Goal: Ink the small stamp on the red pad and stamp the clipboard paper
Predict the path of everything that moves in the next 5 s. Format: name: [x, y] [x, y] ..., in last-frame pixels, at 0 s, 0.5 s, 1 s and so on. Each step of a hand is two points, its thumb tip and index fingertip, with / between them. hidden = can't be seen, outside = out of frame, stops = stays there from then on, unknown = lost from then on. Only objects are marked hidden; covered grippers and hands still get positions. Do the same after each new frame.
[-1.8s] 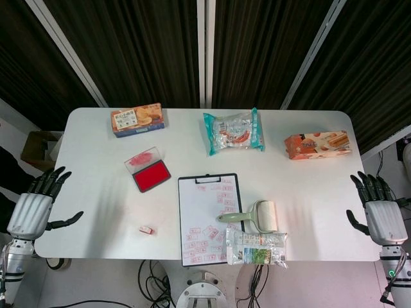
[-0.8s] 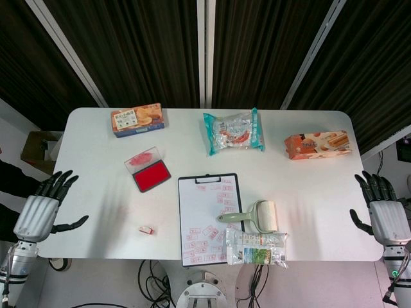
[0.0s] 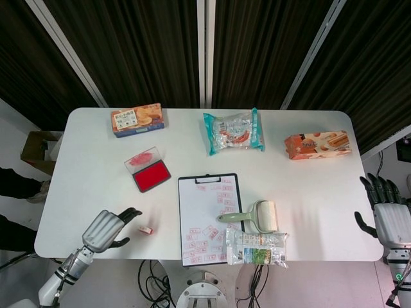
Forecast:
small white and red stamp: [146, 230] [146, 230] [146, 230] [146, 230] [146, 230] [149, 211] [152, 187] [152, 176] [152, 173] [154, 173] [158, 173]
left robot hand: [129, 239]/[141, 213] [136, 238]/[145, 221] [141, 237]/[148, 224] [143, 236]/[149, 225] [145, 234]/[150, 226] [149, 214]/[152, 206] [152, 190]/[154, 181] [153, 179]/[154, 170] [154, 176]/[155, 167] [156, 176]/[156, 167] [160, 176]/[160, 167]
right robot hand: [356, 212]/[360, 177] [359, 213]/[363, 178] [359, 213]/[365, 178] [361, 213]/[366, 178] stops

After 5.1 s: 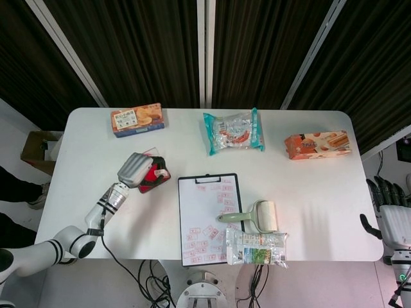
small white and red stamp: [161, 173] [179, 185] [185, 184] [186, 180] [188, 180] [186, 180] [188, 181] [188, 181] [187, 181] [185, 179] [163, 177]
left robot hand: [162, 176]/[163, 167] [180, 189]/[182, 180] [187, 188]/[189, 179] [188, 184]/[190, 175] [190, 184]/[192, 175] [188, 184]/[191, 175] [189, 184]/[191, 176] [189, 185]/[192, 176] [189, 184]/[191, 176] [187, 183]/[189, 174] [164, 181]/[164, 172]
right robot hand: [362, 214]/[367, 180] [365, 216]/[371, 181] [369, 215]/[375, 180] [371, 215]/[378, 179] [371, 215]/[378, 179] [370, 216]/[376, 180] [369, 216]/[376, 180] [369, 216]/[375, 181] [369, 216]/[375, 180] [367, 215]/[373, 180] [363, 214]/[369, 179]

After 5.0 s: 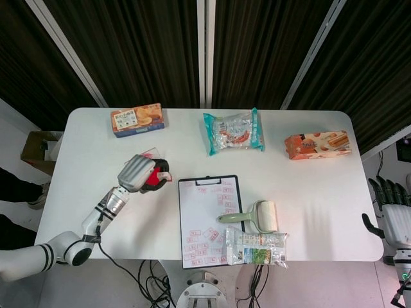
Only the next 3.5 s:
small white and red stamp: [164, 176] [137, 196] [129, 205] [126, 208] [126, 209] [125, 208] [125, 203] [125, 203]
left robot hand: [166, 180]/[166, 171] [138, 199]/[138, 190] [130, 208]/[131, 200] [128, 211]/[128, 203] [128, 215]/[132, 198] [128, 213]/[132, 193] [127, 210]/[130, 191] [123, 205]/[125, 183]

